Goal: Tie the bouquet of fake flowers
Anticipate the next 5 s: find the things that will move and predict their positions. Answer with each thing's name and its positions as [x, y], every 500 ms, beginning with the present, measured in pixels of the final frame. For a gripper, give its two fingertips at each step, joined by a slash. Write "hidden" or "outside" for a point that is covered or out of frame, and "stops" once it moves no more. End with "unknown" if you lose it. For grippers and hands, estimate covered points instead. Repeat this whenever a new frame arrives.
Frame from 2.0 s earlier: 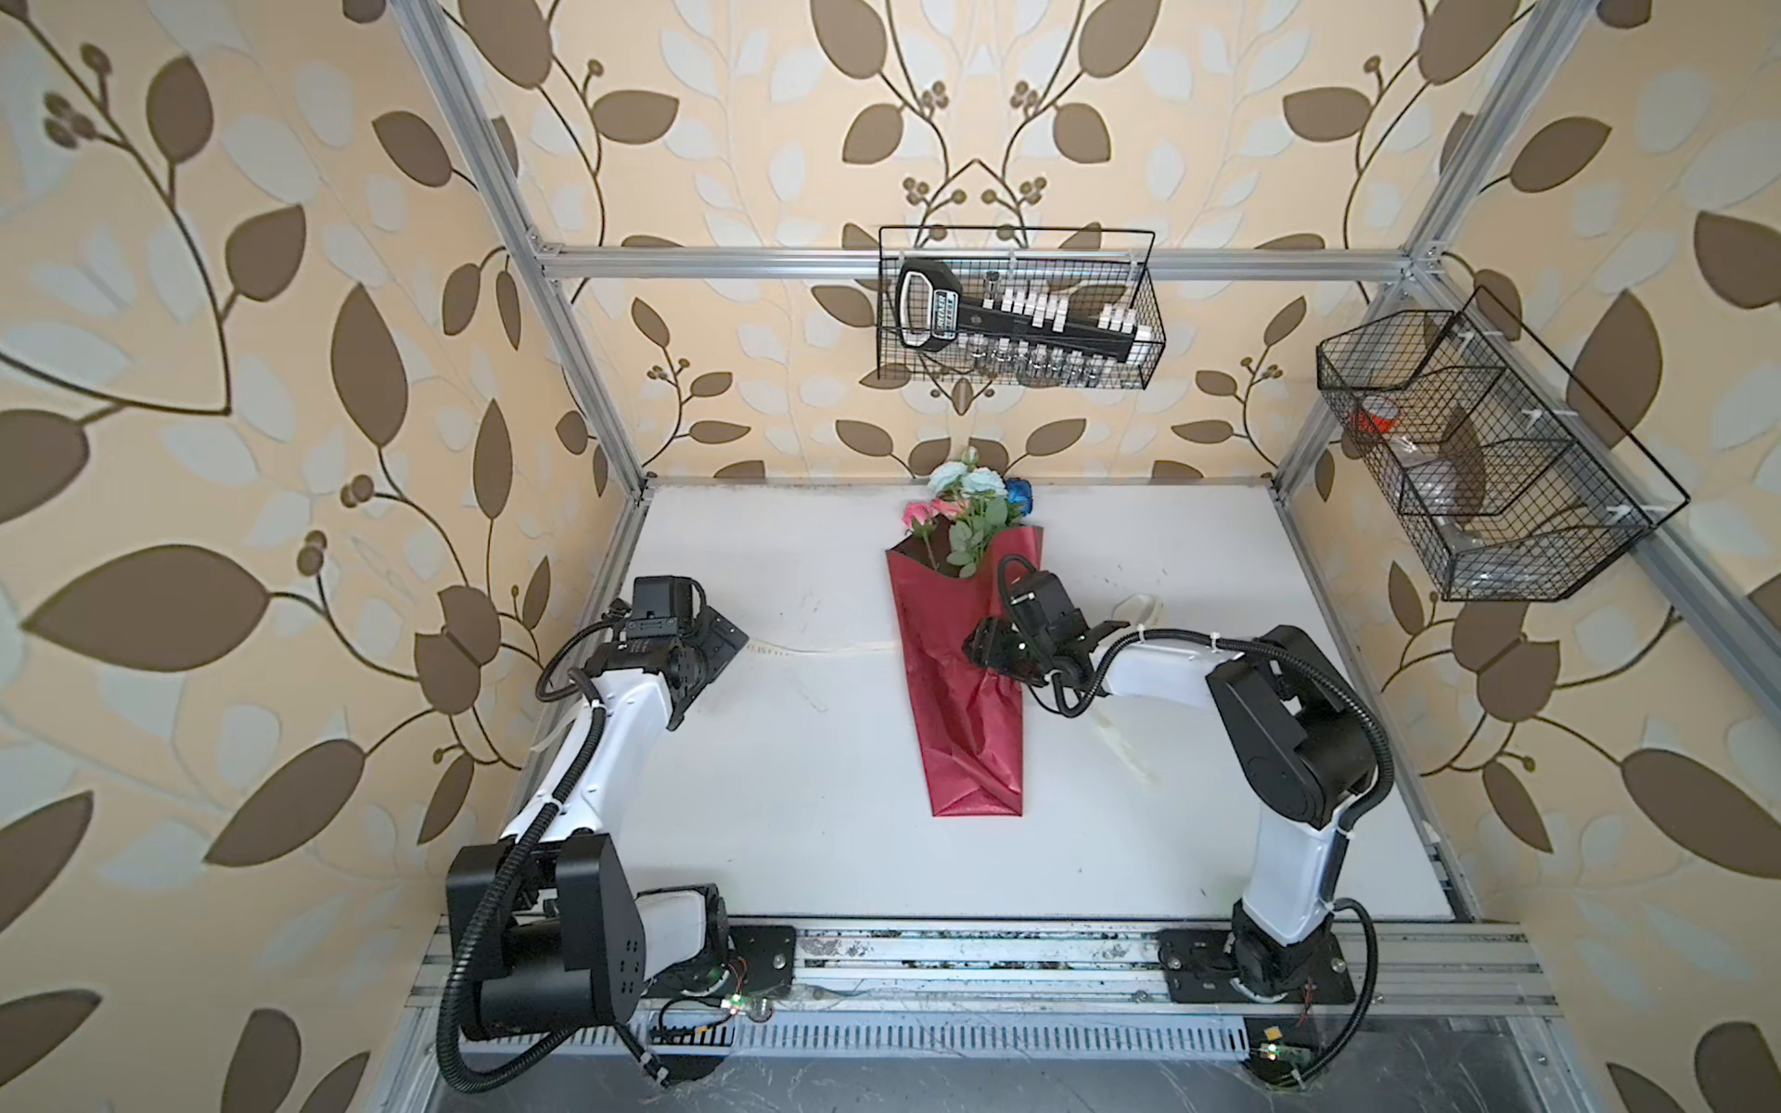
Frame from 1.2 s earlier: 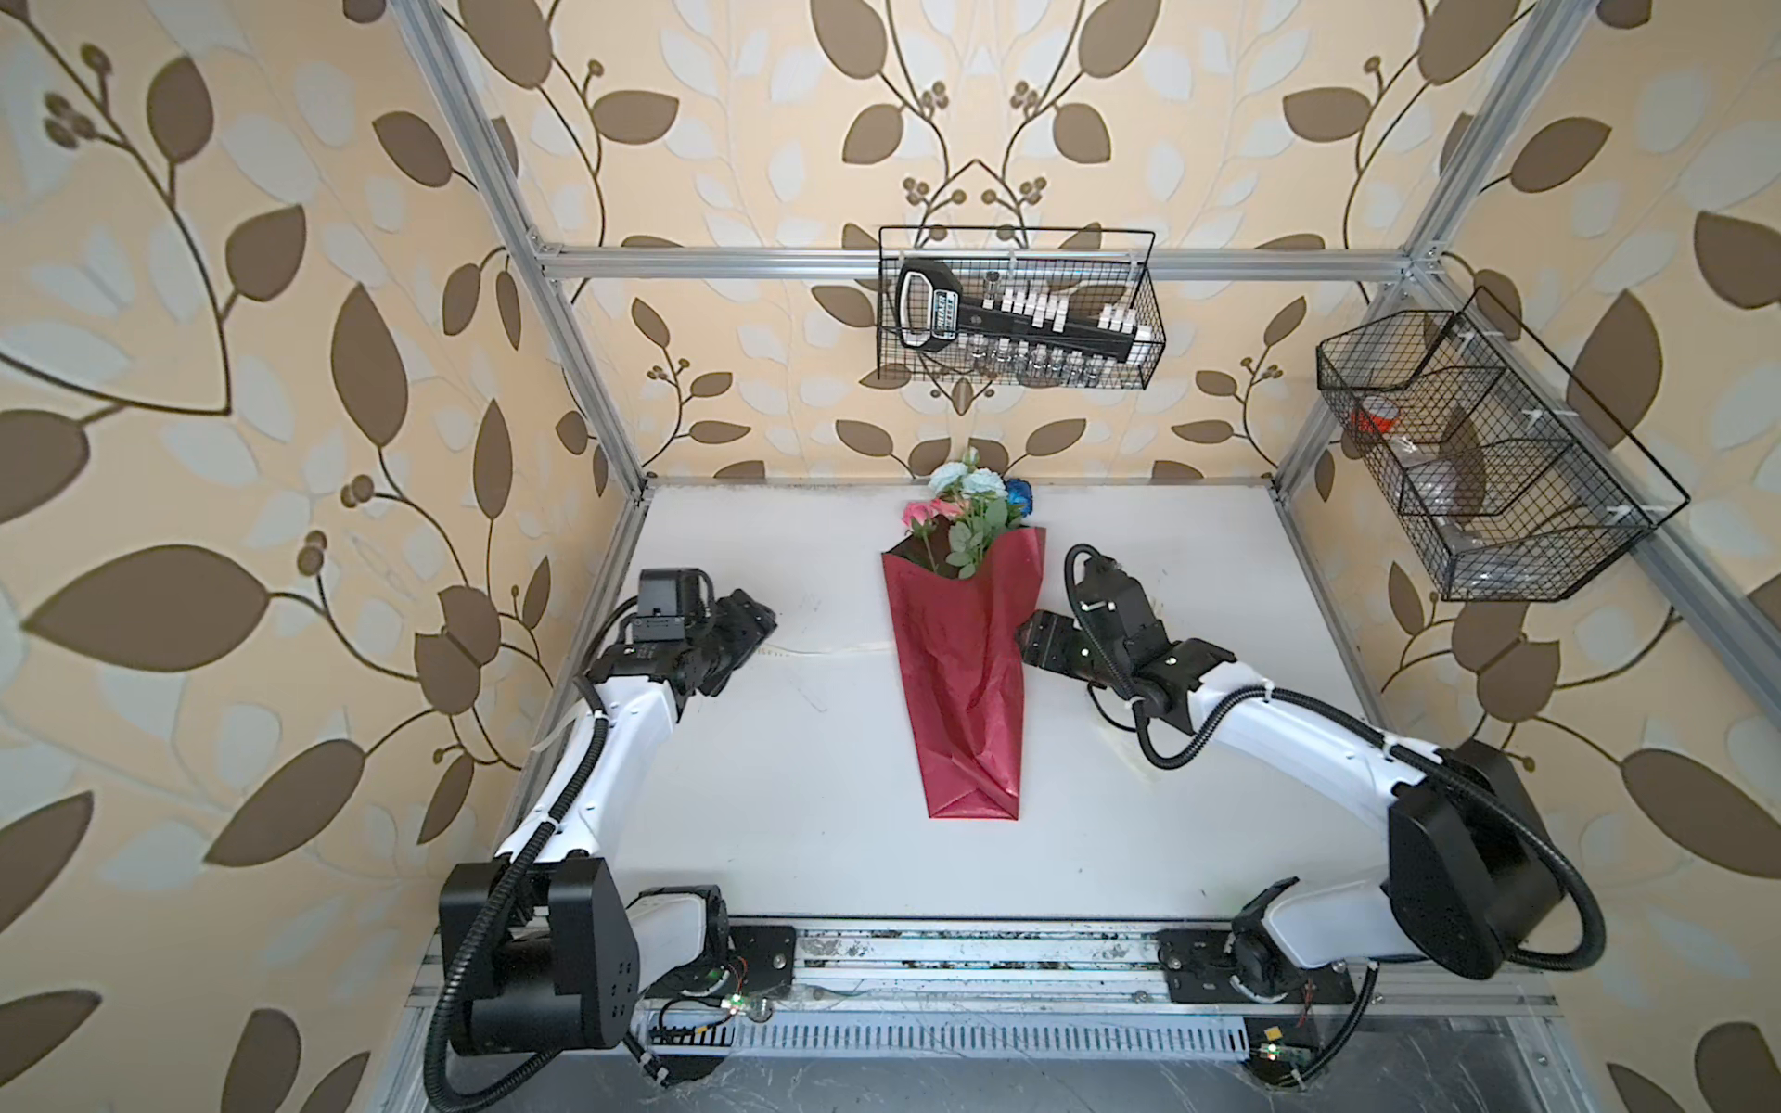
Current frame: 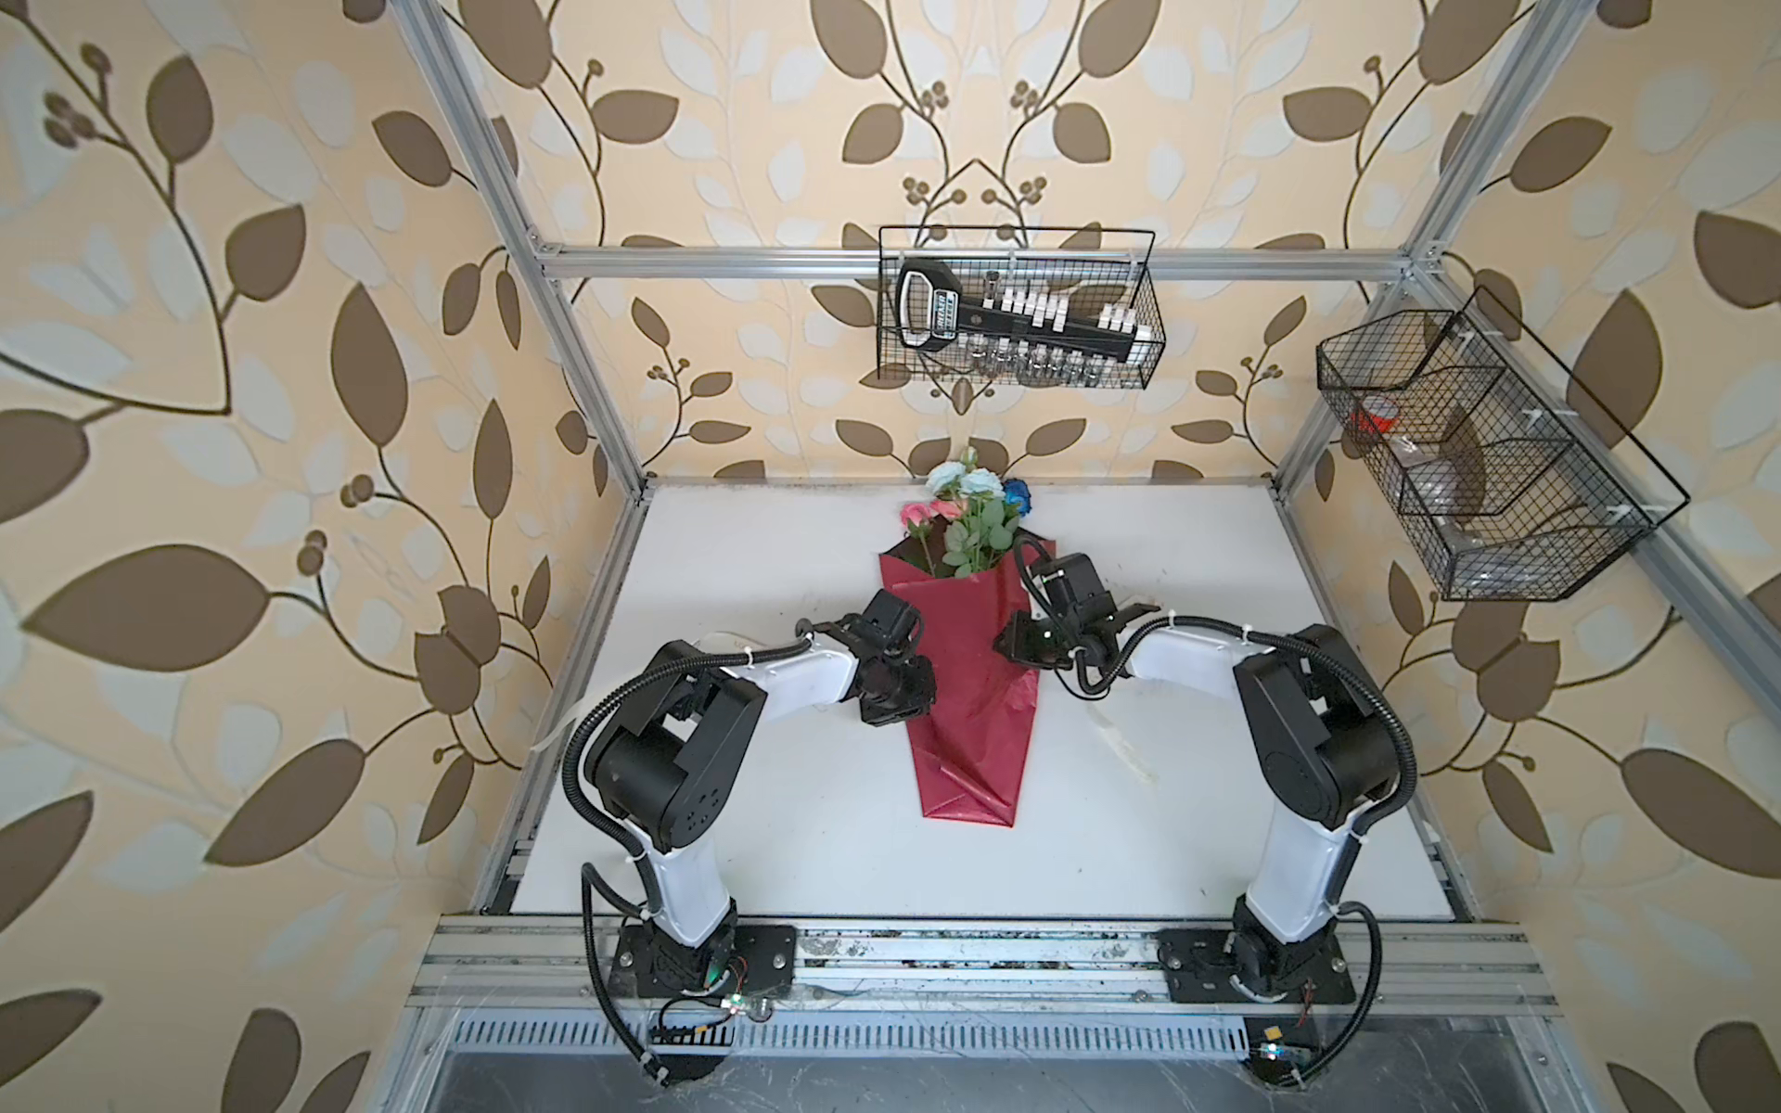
cream ribbon: [971, 651] [971, 651] [971, 651] [971, 651] [971, 651] [973, 651] [982, 651] [980, 649] [977, 646] [974, 635] [986, 609]
robot's left gripper: [925, 708]/[928, 707] [896, 670]/[940, 656] [684, 684]/[721, 625] [683, 706]/[695, 650] [676, 661]/[676, 635] [679, 637]/[679, 636] [738, 601]/[739, 600] [757, 578]/[758, 577] [768, 569]/[768, 569] [779, 548]/[779, 547] [789, 539]/[789, 539]
robot's right gripper: [995, 644]/[1006, 647] [1042, 604]/[1068, 607] [1108, 685]/[1170, 694] [1144, 680]/[1213, 700] [1139, 677]/[1206, 700] [1154, 663]/[1221, 692] [1131, 688]/[1192, 707] [1072, 733]/[1120, 732] [1104, 711]/[1104, 711] [1161, 586]/[1162, 586] [1168, 471]/[1168, 471]

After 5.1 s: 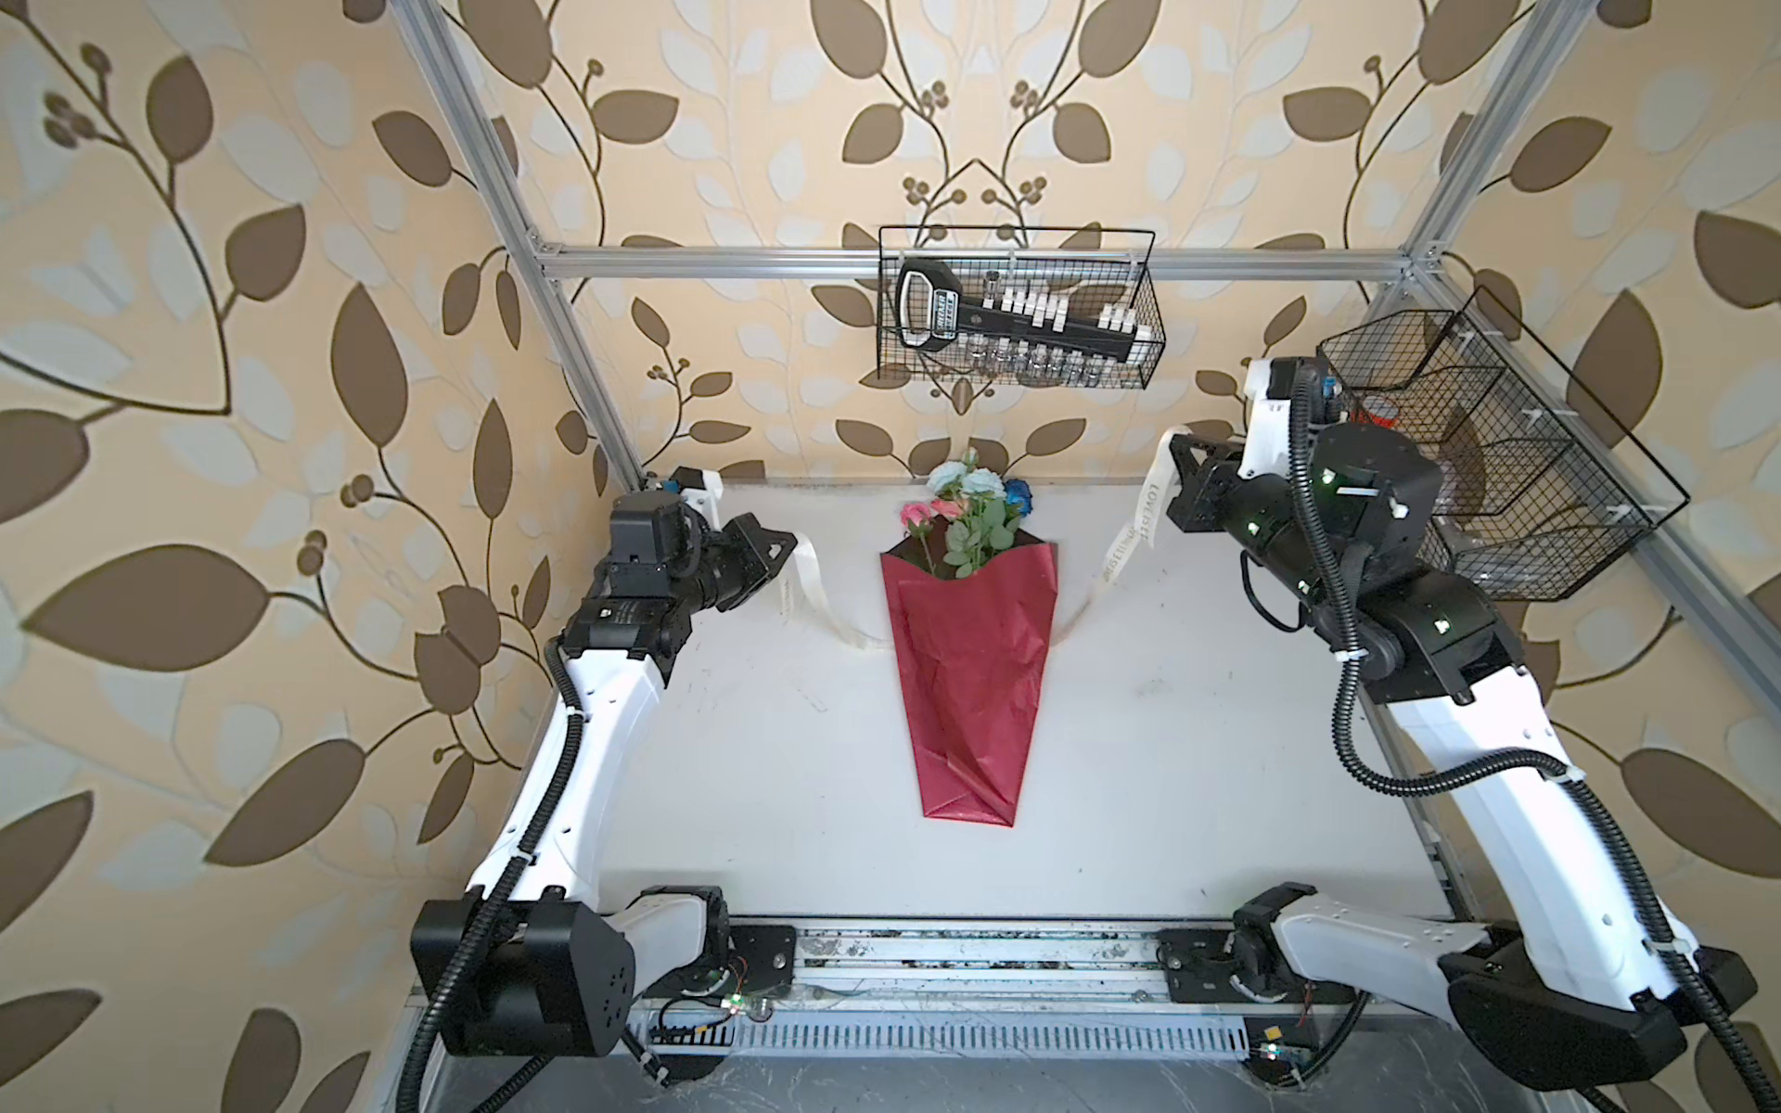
cream ribbon: [988, 604] [964, 589] [933, 601] [900, 631] [886, 643] [887, 643] [889, 643] [890, 643] [895, 643] [902, 643] [916, 648]
robot's left gripper: [793, 539]/[794, 539] [850, 551]/[850, 551] [894, 584]/[894, 584] [897, 587]/[898, 587] [880, 578]/[881, 578] [874, 549]/[875, 549] [870, 549]/[871, 549] [864, 549]/[866, 549] [867, 558]/[868, 558] stops
robot's right gripper: [1171, 443]/[1172, 443] [987, 465]/[987, 464] [836, 515]/[836, 515] [801, 630]/[816, 630] [936, 551]/[959, 554] [900, 717]/[931, 701] [762, 727]/[805, 695] [754, 710]/[802, 673] [760, 686]/[782, 670] [805, 699]/[805, 699] [864, 705]/[864, 705]

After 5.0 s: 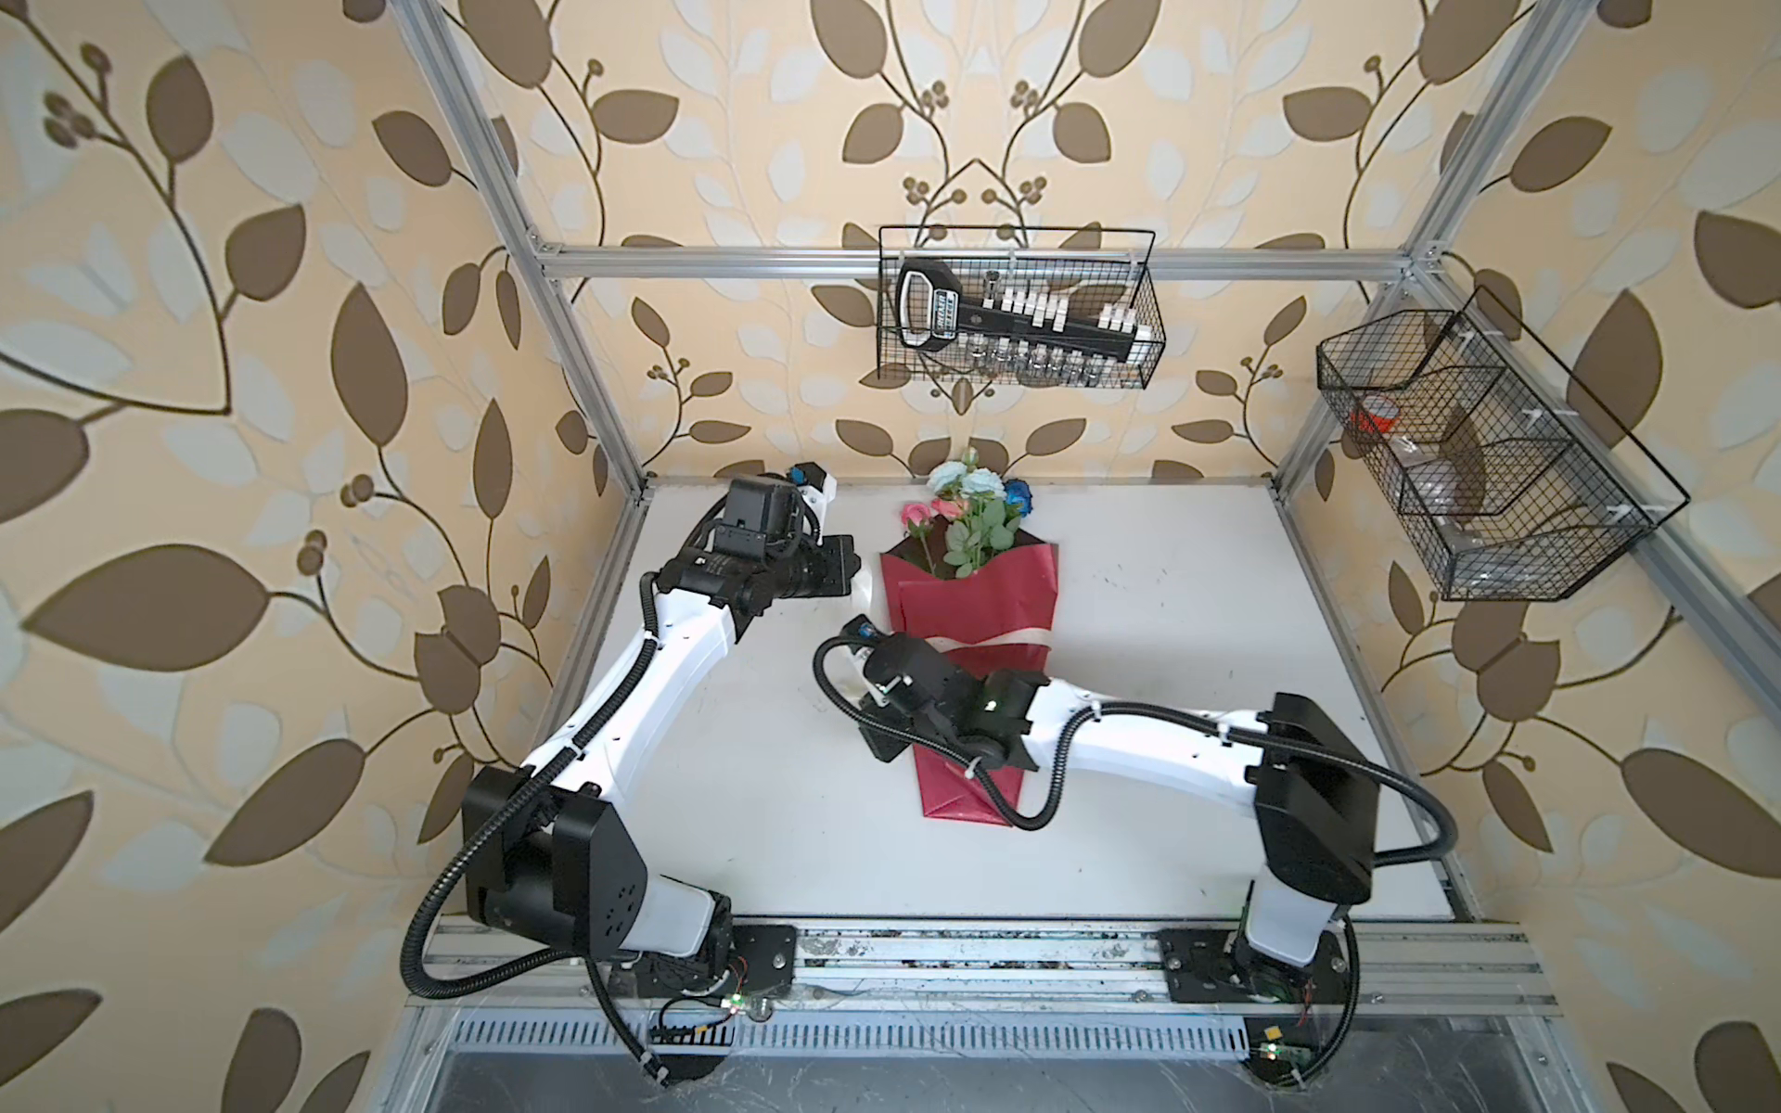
robot's left gripper: [858, 563]/[859, 563] [848, 545]/[849, 545] [834, 559]/[835, 559] [718, 649]/[757, 633] [799, 602]/[842, 595] [917, 616]/[944, 630] [945, 612]/[967, 631] [931, 640]/[948, 665] [930, 646]/[932, 651] [934, 646]/[934, 646] [956, 628]/[956, 629]
robot's right gripper: [864, 705]/[864, 705] [968, 672]/[969, 672] [973, 699]/[974, 699] [975, 693]/[975, 693] [988, 686]/[989, 686] [1011, 711]/[1012, 711] [1021, 663]/[1022, 663] [1022, 683]/[1023, 683] [1019, 683]/[1020, 683] [1054, 648]/[1055, 649] [1106, 629]/[1107, 629]

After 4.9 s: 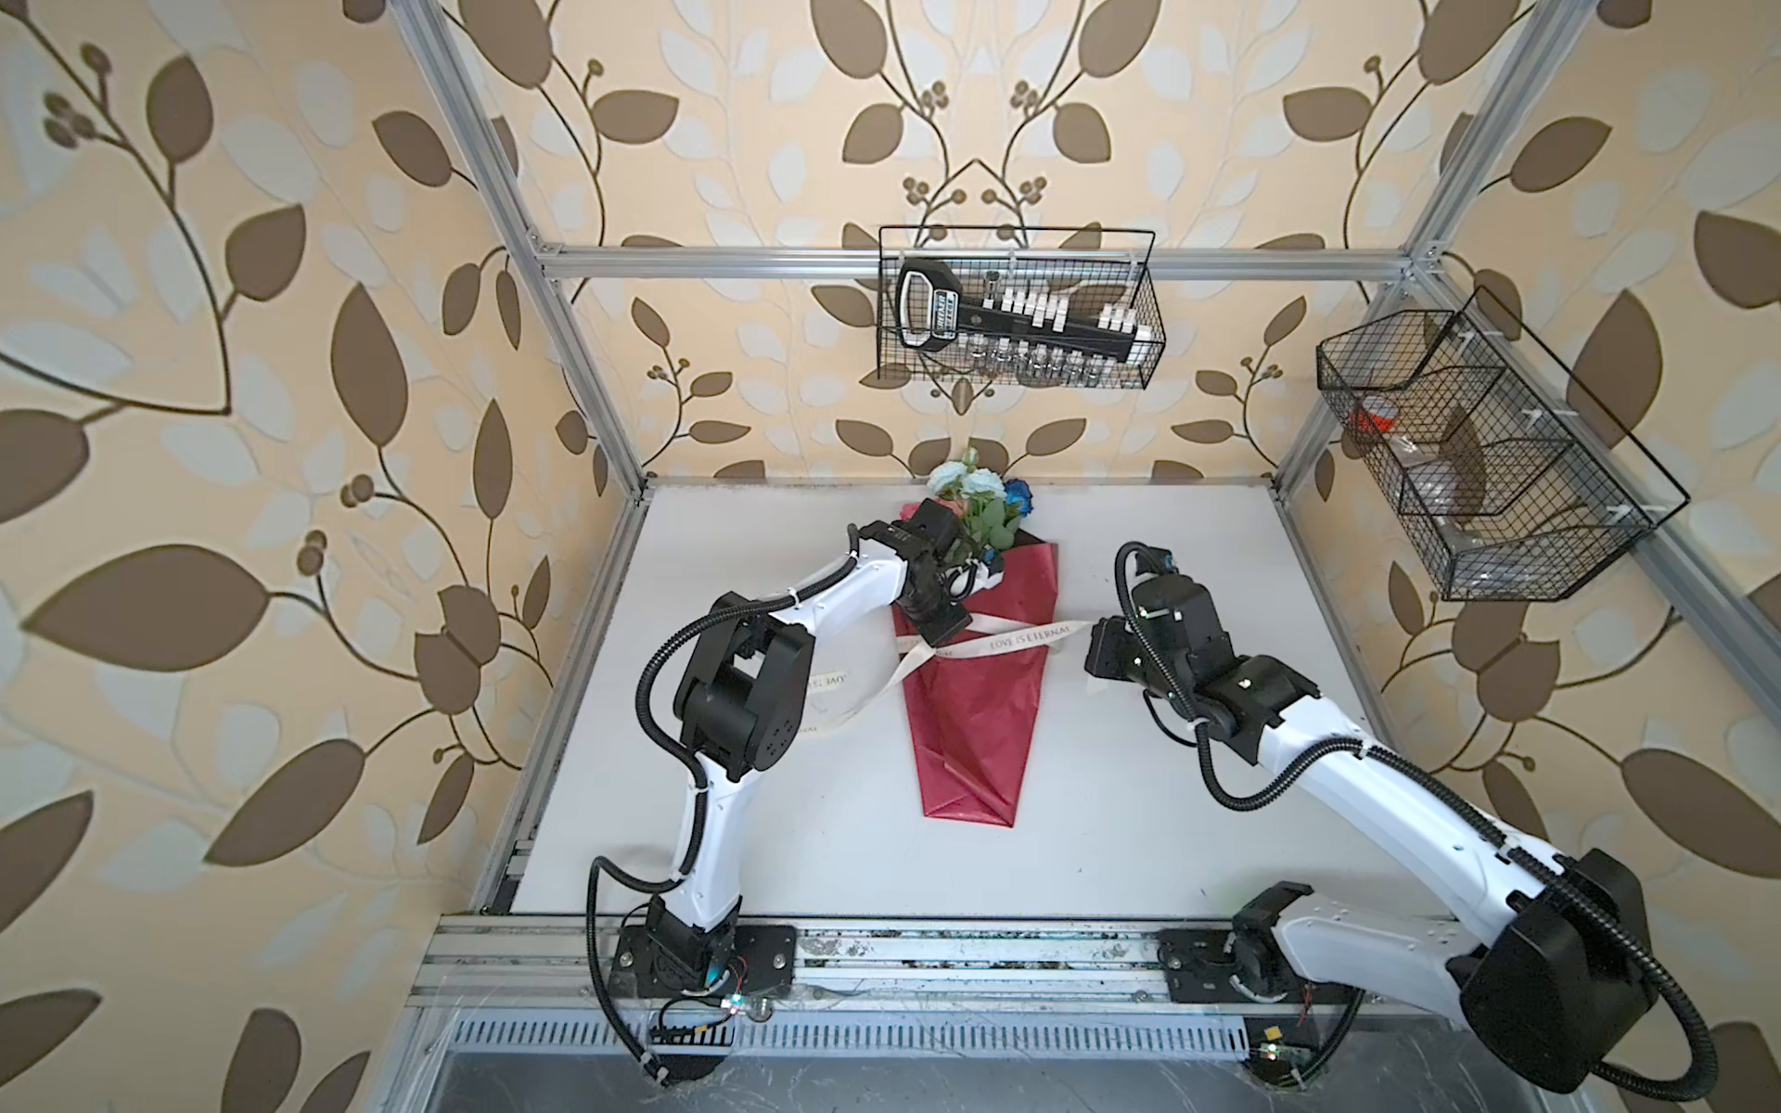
robot's left gripper: [952, 631]/[953, 632] [984, 608]/[985, 609] [991, 612]/[992, 612] [993, 619]/[994, 620] [992, 635]/[992, 636] [986, 668]/[987, 668] [982, 671]/[982, 671] [971, 674]/[971, 675] [963, 675]/[964, 676] [944, 644]/[972, 674] [899, 685]/[922, 709]
robot's right gripper: [1095, 632]/[1095, 632] [1143, 641]/[1144, 641] [1040, 663]/[1040, 663] [996, 630]/[996, 630] [1019, 628]/[1038, 634] [1046, 608]/[1067, 611] [1000, 616]/[1018, 616] [986, 622]/[1004, 621] [997, 620]/[1003, 620] [1005, 593]/[1006, 593] [1035, 602]/[1035, 602]

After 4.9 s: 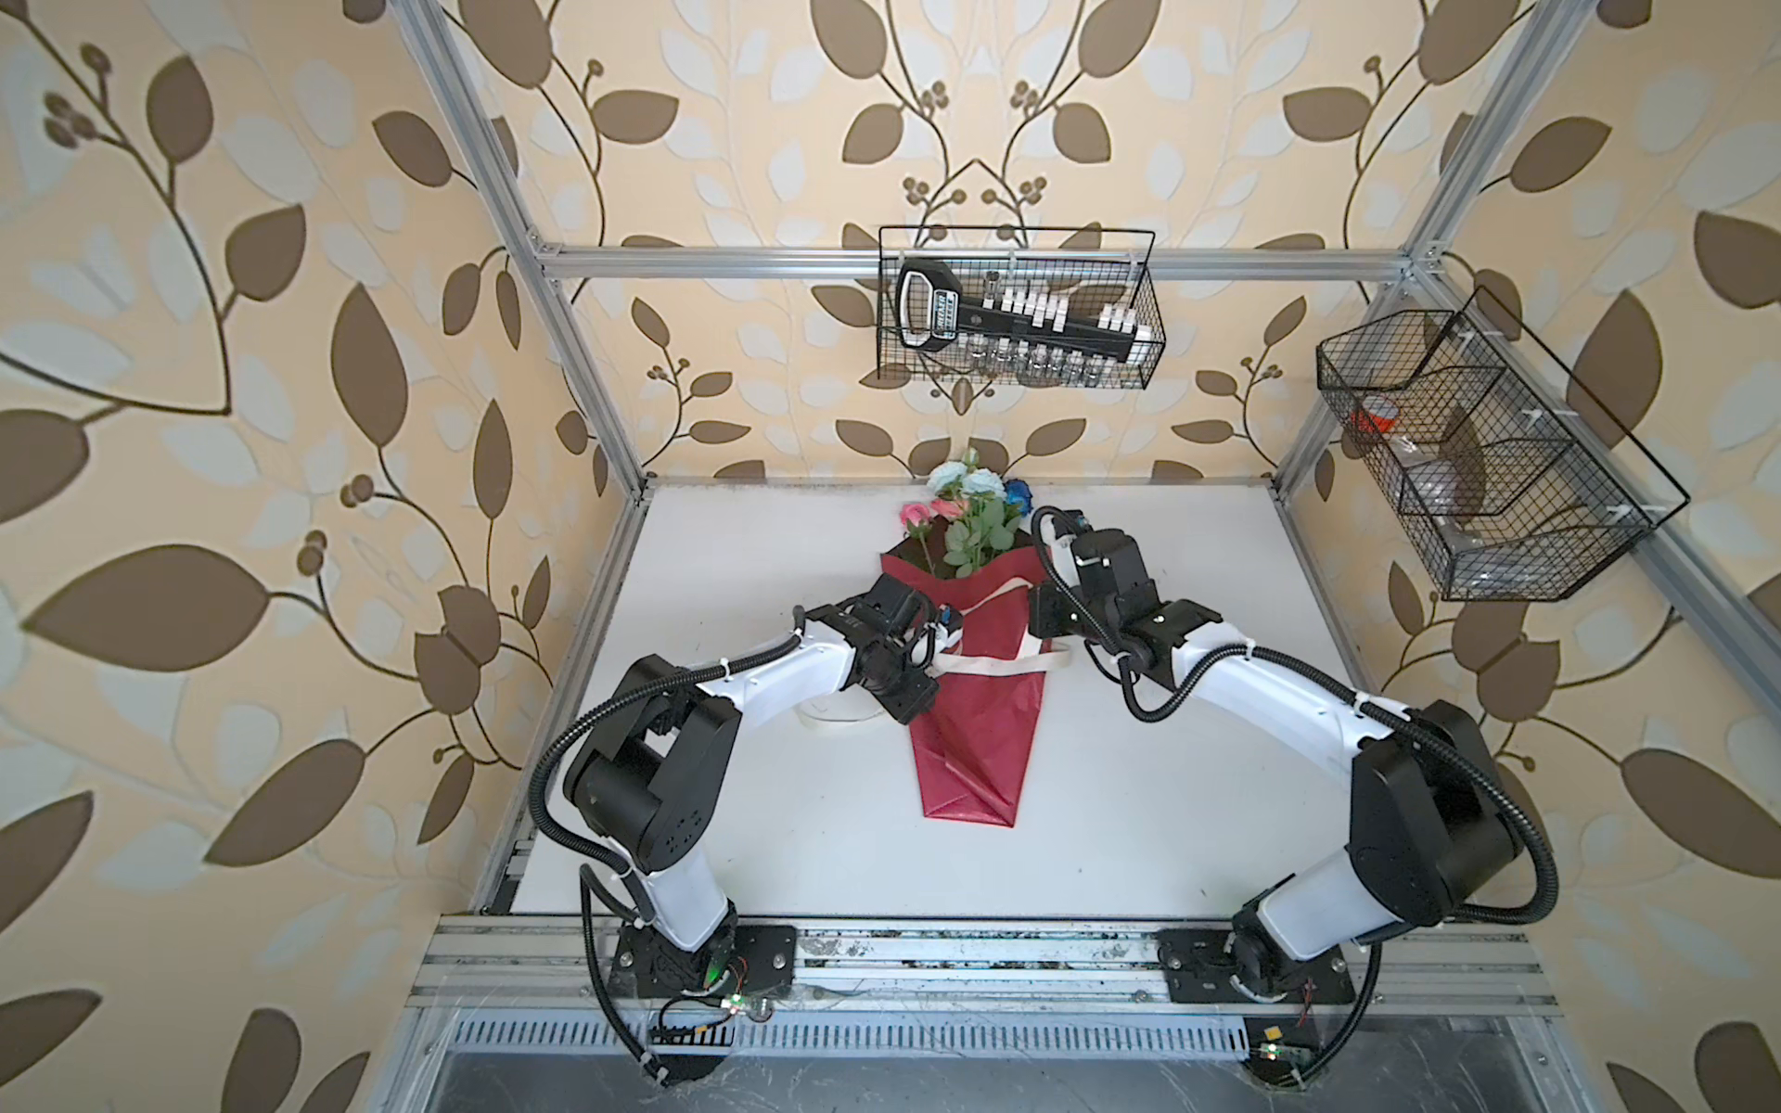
robot's left gripper: [906, 681]/[930, 706] [899, 690]/[910, 701] [894, 672]/[895, 672] [875, 658]/[875, 659] [875, 645]/[876, 646] [868, 637]/[869, 637] [862, 640]/[863, 641] [833, 648]/[833, 648] [820, 641]/[820, 641] [786, 645]/[787, 645] [727, 659]/[727, 658]
robot's right gripper: [1029, 595]/[1030, 595] [1058, 615]/[1058, 615] [1078, 630]/[1079, 630] [1127, 649]/[1128, 649] [1151, 661]/[1152, 661] [1181, 676]/[1181, 676] [1201, 670]/[1201, 670] [1224, 675]/[1224, 675] [1243, 678]/[1243, 679] [1272, 693]/[1273, 693] [1284, 679]/[1285, 680]

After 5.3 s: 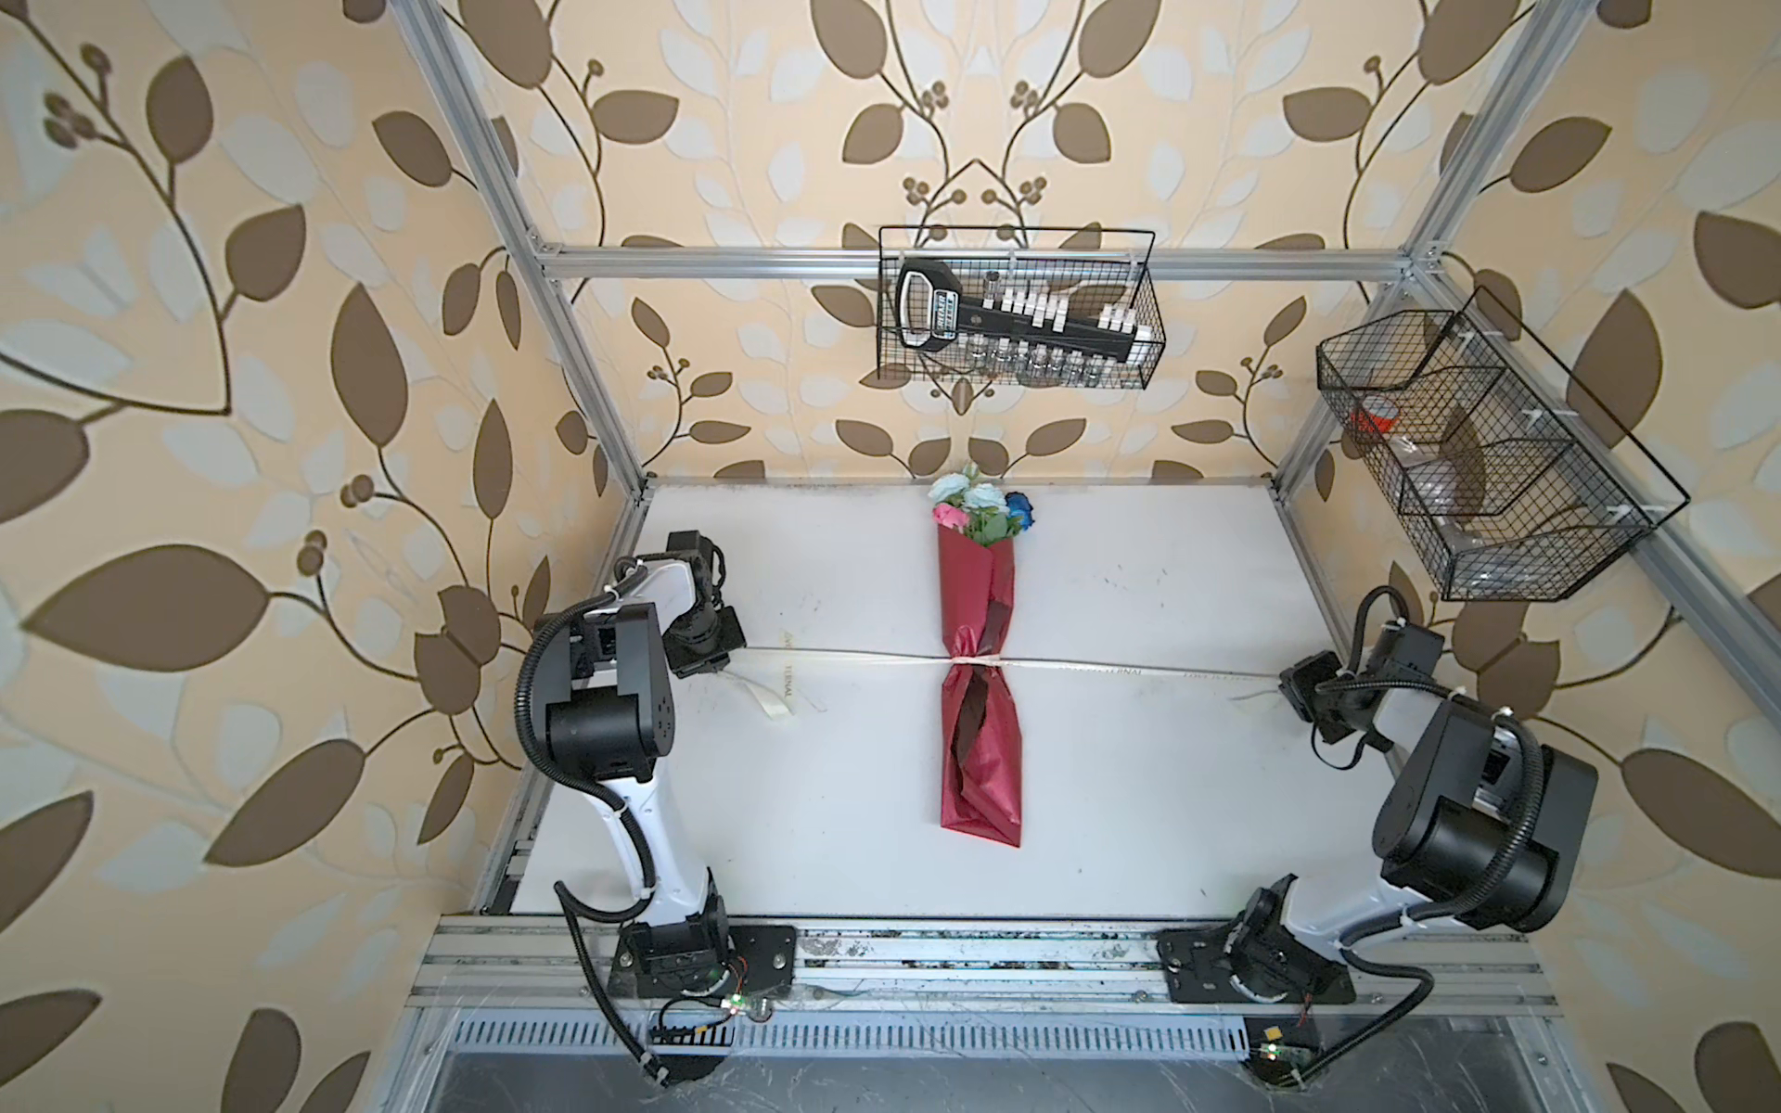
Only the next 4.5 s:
cream ribbon: [966, 662] [966, 671] [986, 667] [994, 664] [997, 664] [1005, 665] stops
robot's left gripper: [713, 668]/[714, 668] [708, 679]/[709, 678] [744, 635]/[745, 634] [820, 605]/[821, 605] [842, 594]/[843, 594] [847, 584]/[848, 584] [846, 590]/[847, 590] [836, 595]/[838, 595] [816, 621]/[852, 621] [882, 630]/[911, 645]
robot's right gripper: [1288, 687]/[1288, 687] [1300, 697]/[1300, 698] [1318, 666]/[1319, 666] [1280, 660]/[1298, 681] [1110, 625]/[1139, 629] [908, 666]/[938, 647] [875, 665]/[909, 637] [892, 650]/[892, 649] [942, 637]/[942, 637] [954, 649]/[954, 648]

